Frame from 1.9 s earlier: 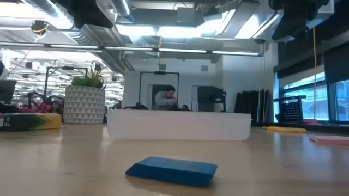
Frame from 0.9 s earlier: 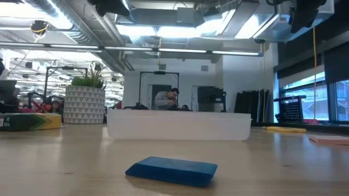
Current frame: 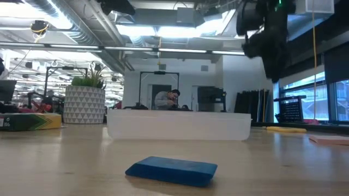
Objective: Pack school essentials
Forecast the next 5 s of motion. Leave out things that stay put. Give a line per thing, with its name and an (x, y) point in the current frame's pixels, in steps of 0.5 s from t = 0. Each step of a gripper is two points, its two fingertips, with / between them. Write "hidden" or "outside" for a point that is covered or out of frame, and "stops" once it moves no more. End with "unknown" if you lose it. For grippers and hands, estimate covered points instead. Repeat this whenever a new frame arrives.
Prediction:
yellow-handled scissors: (283, 129) (283, 129) (283, 129) (283, 129) (283, 129) (279, 129) (274, 126) (259, 111) (227, 81) (207, 64) hidden
robot's left gripper: (135, 13)/(135, 13) (135, 13)/(135, 12) (136, 12)/(136, 11) (137, 10)/(137, 10) (137, 10)/(137, 10) (137, 10)/(137, 10) (137, 11)/(137, 10) (136, 11)/(136, 11) (136, 11)/(136, 10) outside outside
robot's right gripper: (269, 81)/(274, 86) (271, 112)/(279, 115) (278, 124)/(287, 125) (276, 131)/(284, 132) (282, 134)/(287, 134) (285, 135)/(286, 135) (282, 128)/(282, 128) (268, 111)/(268, 111) (241, 73)/(241, 73) (221, 70)/(220, 70) (219, 89)/(218, 90)

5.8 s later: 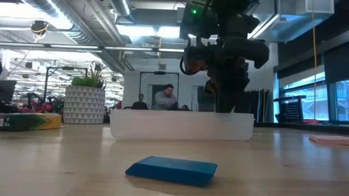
robot's right gripper: (221, 121)/(220, 122) (222, 122)/(219, 124) (221, 88)/(219, 91) (242, 29)/(238, 34) outside/(311, 3) outside outside outside outside outside outside

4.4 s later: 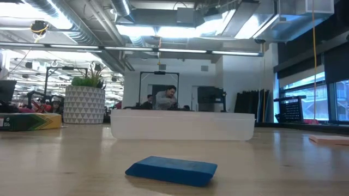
long flat pale pink item: hidden hidden hidden hidden hidden (342, 117) (334, 119) (327, 130) (330, 142) stops
robot's right gripper: outside outside outside outside outside outside (327, 112)/(321, 115) (315, 132)/(310, 133) (317, 143)/(312, 143) (314, 142)/(300, 142) (312, 152)/(300, 149)

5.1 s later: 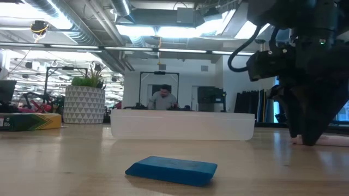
long flat pale pink item: (327, 140) (325, 135) (320, 122) (273, 87) (213, 84) (195, 106) (192, 119) (188, 132) stops
robot's left gripper: outside outside outside outside outside outside outside outside outside outside (55, 16)/(56, 16)
robot's right gripper: (309, 151)/(298, 149) (303, 151)/(302, 151) (293, 122)/(292, 122) (235, 78)/(234, 78) (177, 74)/(177, 75) (162, 98)/(162, 99) (163, 117)/(163, 118) (162, 114)/(160, 117) (187, 93)/(182, 98) (188, 21)/(183, 29) outside/(175, 2)

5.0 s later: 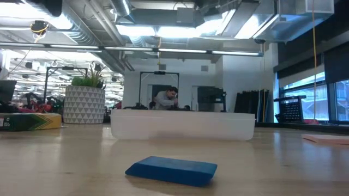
green and yellow crayon box: (28, 121) (28, 121) (28, 121) (28, 121) (28, 121) (28, 121) (28, 121) (33, 122) (36, 122) (38, 121) (40, 121)
robot's left gripper: (55, 16)/(56, 16) (48, 33)/(49, 33) (46, 36)/(47, 35) (28, 50)/(28, 50) (17, 73)/(35, 71) (18, 93)/(49, 93) (15, 106)/(48, 107) (14, 115)/(48, 121) (30, 126)/(64, 128) (34, 127)/(67, 127) (37, 127)/(63, 127)
robot's right gripper: outside/(175, 2) (165, 4)/(165, 10) stops

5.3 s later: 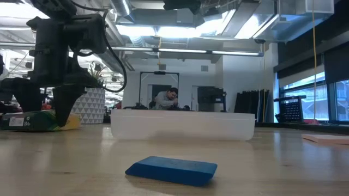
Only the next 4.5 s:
green and yellow crayon box: (41, 121) (76, 93) (110, 65) (138, 58) (155, 82) (160, 98) (159, 110) (156, 115) (156, 115) (158, 122)
robot's left gripper: (36, 127)/(61, 127) (51, 116)/(72, 113) (103, 69)/(117, 52) (158, 64)/(166, 47) (165, 91)/(170, 83) (164, 105)/(168, 103) (161, 115)/(165, 115) (160, 119)/(163, 121) stops
robot's right gripper: (164, 2)/(164, 9) (164, 2)/(165, 8) outside outside outside outside outside outside stops

